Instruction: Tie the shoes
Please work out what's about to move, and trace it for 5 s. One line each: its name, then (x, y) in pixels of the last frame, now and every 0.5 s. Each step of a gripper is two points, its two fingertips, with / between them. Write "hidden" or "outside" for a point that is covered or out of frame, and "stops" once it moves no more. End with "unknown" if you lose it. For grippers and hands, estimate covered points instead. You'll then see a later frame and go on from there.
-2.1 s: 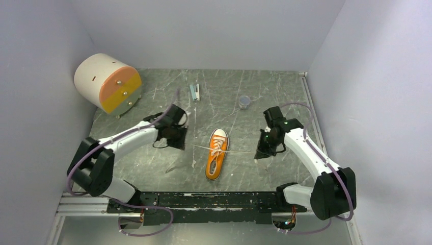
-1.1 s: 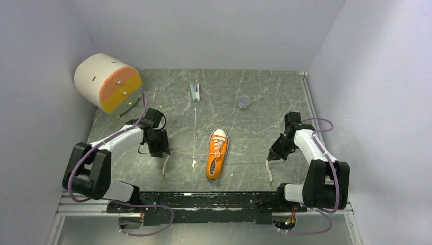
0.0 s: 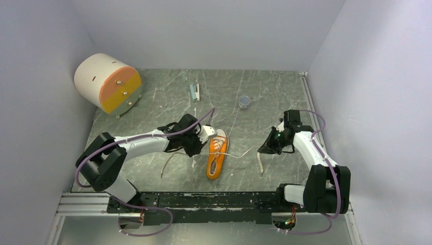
white shoelace: (217, 153) (213, 150) (208, 149) (207, 152) (206, 154) (204, 156) (203, 156) (204, 155) (205, 155) (206, 154) (213, 154)
robot's left gripper: (199, 151)/(200, 153) (207, 146)/(207, 146) (210, 148)/(211, 149) (212, 148)/(212, 149) (213, 150)/(213, 151) (213, 148)/(213, 148) (212, 148)/(212, 148) (211, 151)/(212, 151) (211, 151)/(211, 151) (212, 147)/(212, 147) (213, 143)/(213, 143)
robot's right gripper: (259, 151)/(259, 151) (233, 126)/(233, 126) (189, 129)/(190, 129) (188, 158)/(188, 158) (191, 147)/(199, 151) (218, 128)/(228, 130) (196, 168)/(205, 162) (189, 174)/(199, 169) (194, 169)/(196, 168) (204, 164)/(204, 164) (228, 169)/(228, 169)

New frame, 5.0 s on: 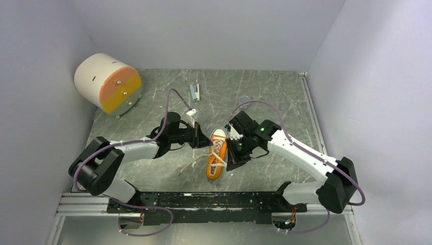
robot's left gripper: (213, 143)/(213, 143) (210, 143)/(210, 143) (207, 145)/(207, 145) (206, 146)/(206, 146) (205, 145)/(205, 145) (204, 145)/(204, 145) (197, 147)/(200, 149) (208, 138)/(213, 146) (213, 147)/(215, 152) (213, 150)/(215, 154) (213, 152)/(214, 154)
robot's right gripper: (228, 169)/(228, 169) (237, 171)/(239, 170) (224, 158)/(233, 154) (220, 159)/(225, 155) (219, 159)/(221, 157) (221, 160)/(221, 160) (219, 159)/(219, 159) stops

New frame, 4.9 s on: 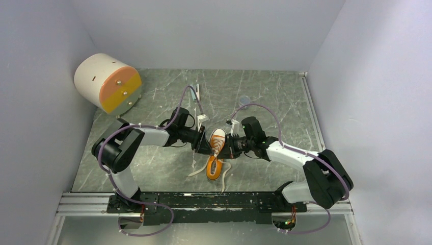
robot's right gripper: (217, 157)/(217, 157) (217, 149)/(221, 147) (214, 148)/(218, 147) (215, 147)/(215, 147) (215, 147)/(215, 147) (210, 149)/(213, 149) (223, 146)/(224, 146) (219, 149)/(220, 149) stops

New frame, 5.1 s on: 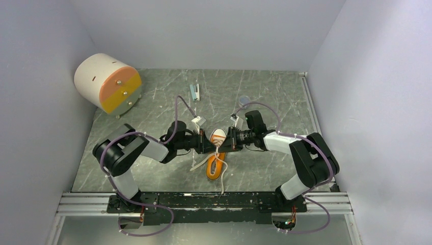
white shoelace: (216, 155) (216, 154) (216, 153) (215, 152) (212, 153) (209, 155) (209, 155) (210, 155) (210, 154) (211, 152) (211, 145)
robot's left gripper: (218, 149)/(218, 149) (214, 145)/(215, 147) (216, 140)/(217, 141) (208, 144)/(208, 144) (198, 150)/(198, 150) (202, 154)/(202, 154) (204, 155)/(204, 155) (204, 156)/(204, 156) (202, 153)/(202, 153) (202, 151)/(202, 151) (200, 143)/(200, 143)
robot's right gripper: (218, 150)/(218, 151) (219, 150)/(219, 150) (219, 150)/(219, 150) (229, 147)/(229, 147) (241, 144)/(242, 144) (231, 151)/(236, 152) (218, 147)/(225, 150) (216, 148)/(219, 150) (225, 148)/(226, 148) (230, 149)/(230, 149) (230, 145)/(231, 145)

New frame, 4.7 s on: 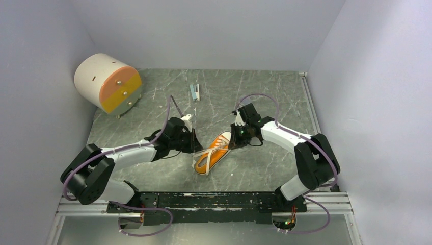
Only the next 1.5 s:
orange sneaker: (213, 153) (213, 143) stops
white shoelace: (211, 151) (211, 140) stops
robot's left gripper: (201, 148)/(201, 148) (201, 133)/(201, 133) (173, 124)/(189, 125) (138, 86)/(157, 89)
robot's right gripper: (230, 148)/(231, 148) (231, 141)/(231, 141) (232, 132)/(244, 133) (265, 101)/(287, 101)

